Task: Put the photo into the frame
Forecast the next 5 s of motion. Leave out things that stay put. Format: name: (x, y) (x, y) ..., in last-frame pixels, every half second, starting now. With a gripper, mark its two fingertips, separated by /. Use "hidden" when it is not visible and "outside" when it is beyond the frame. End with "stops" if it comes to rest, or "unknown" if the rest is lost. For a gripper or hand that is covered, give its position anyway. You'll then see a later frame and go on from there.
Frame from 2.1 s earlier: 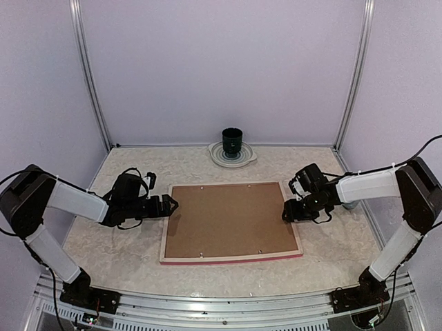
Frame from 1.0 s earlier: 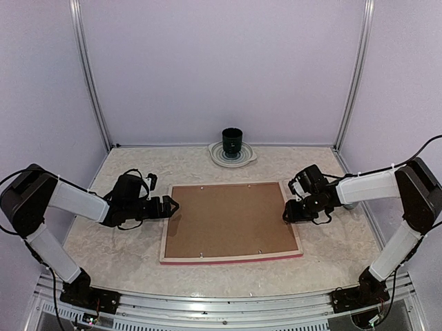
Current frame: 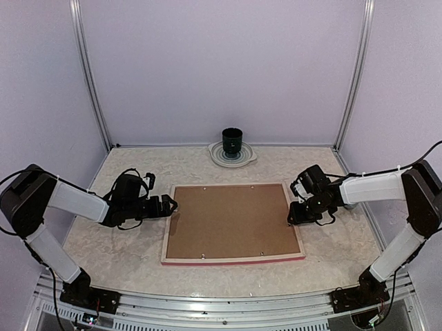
robot's left gripper: (156, 207)/(176, 205) (155, 207)/(176, 204) (153, 205)/(174, 202) (170, 194)/(193, 194) (208, 204)/(229, 207) (219, 215)/(239, 220) (219, 214)/(239, 218) (219, 214)/(239, 216) (218, 213)/(238, 215) (217, 212)/(238, 214) (205, 196)/(228, 198)
robot's right gripper: (289, 220)/(297, 219) (290, 219)/(297, 219) (292, 221)/(300, 219) (291, 215)/(300, 214) (289, 217)/(298, 216) (289, 219)/(298, 218) (290, 221)/(297, 220) (290, 222)/(297, 220) (290, 222)/(297, 221) (289, 223)/(299, 220) (284, 215)/(303, 211)

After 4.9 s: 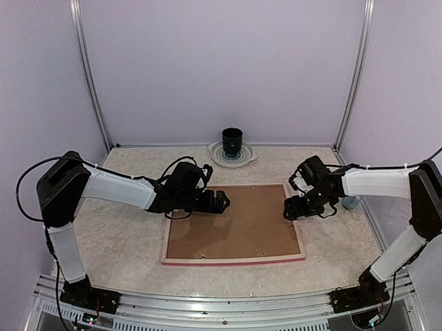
robot's left gripper: (206, 202)/(229, 203) (188, 175)/(212, 176) (188, 184)/(214, 197) (204, 206)/(228, 230) (226, 234)/(241, 266) (235, 245)/(243, 277) (235, 247)/(240, 277) (232, 244)/(237, 268) (231, 247)/(235, 263) (234, 249)/(235, 256) (233, 248)/(234, 255)
robot's right gripper: (284, 216)/(303, 212) (286, 218)/(307, 215) (293, 236)/(307, 235) (293, 234)/(301, 234) (294, 235)/(298, 235) (297, 234)/(300, 234) (298, 223)/(302, 223) (298, 224)/(302, 224) (297, 224)/(301, 224) (297, 225)/(301, 225) (288, 210)/(302, 211)

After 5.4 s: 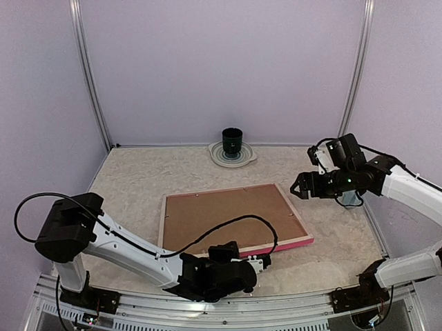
pink picture frame with photo: (229, 217) (231, 216) (231, 211) (232, 200) (233, 192) (234, 186) (229, 180) (222, 179) (222, 182) (226, 182) (233, 183)
robot's left gripper: (234, 244)/(235, 251) (237, 239)/(238, 246) (240, 233)/(241, 240) (240, 211)/(243, 220) (232, 191)/(237, 199) (234, 189)/(239, 198) (215, 169)/(219, 176) (198, 158)/(201, 162) (202, 159)/(204, 164) (209, 156)/(211, 161) (223, 152)/(225, 156)
robot's right gripper: (292, 189)/(313, 190) (311, 171)/(336, 174) (323, 161)/(348, 167) (325, 162)/(351, 168) (337, 157)/(362, 167) (330, 161)/(356, 165) (310, 187)/(328, 173) (303, 187)/(319, 171) (291, 190)/(306, 175) (290, 180)/(308, 165) (286, 181)/(304, 168)

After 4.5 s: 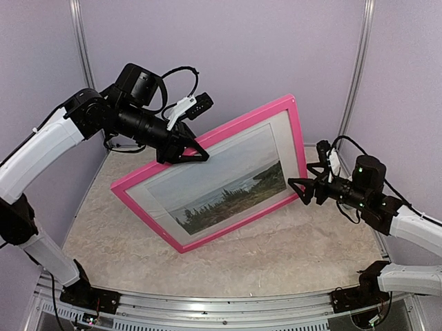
pink picture frame with photo: (226, 182) (232, 183) (237, 184) (240, 187) (241, 194) (238, 197) (237, 205) (235, 209) (234, 213) (232, 216) (230, 218)
robot's left gripper: (208, 157)/(210, 161) (223, 152)/(225, 156) (230, 150)/(232, 154) (241, 151)/(244, 155) (247, 155)/(251, 158) (240, 152)/(243, 155) (231, 156)/(234, 157) (225, 165)/(227, 165) (221, 172)/(223, 172) (218, 178)/(221, 177) (203, 178)/(210, 179)
robot's right gripper: (289, 180)/(308, 166) (286, 180)/(304, 167) (288, 186)/(305, 174) (286, 190)/(304, 180) (285, 200)/(302, 192) (285, 202)/(300, 194) (286, 207)/(302, 200) (286, 212)/(303, 206) (288, 200)/(307, 195) stops

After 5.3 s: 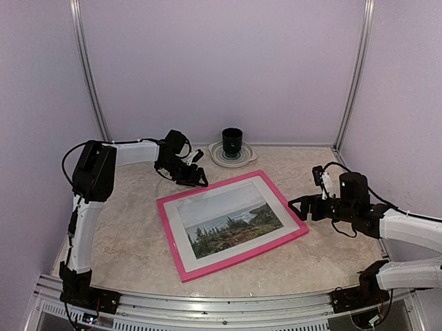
pink picture frame with photo: (229, 219) (229, 219) (229, 219) (229, 219) (230, 218) (230, 217) (233, 214) (235, 210) stops
robot's left gripper: (195, 185)/(208, 185) (166, 167)/(190, 162) (145, 209)/(170, 197) (147, 219)/(170, 205) (158, 221)/(180, 207) (163, 220)/(185, 207) (169, 206)/(191, 195) (174, 197)/(195, 185) (173, 194)/(194, 182) (147, 171)/(169, 158) (108, 160)/(131, 151)
robot's right gripper: (289, 204)/(308, 200) (285, 203)/(305, 200) (284, 201)/(304, 200) (282, 208)/(301, 208) (282, 213)/(300, 212) (280, 218)/(298, 217) (284, 222)/(301, 222) (284, 226)/(301, 226) (285, 227)/(303, 227) (295, 207)/(316, 205) (307, 183)/(330, 176)

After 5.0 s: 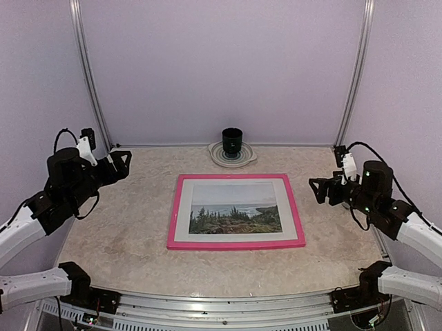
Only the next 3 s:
robot's left gripper: (106, 161)/(130, 153) (84, 177)/(108, 172) (76, 182)/(99, 174) stops
robot's right gripper: (310, 181)/(333, 174) (335, 171)/(360, 166) (332, 180)/(357, 173) (332, 178)/(356, 173) (338, 174)/(363, 170) stops

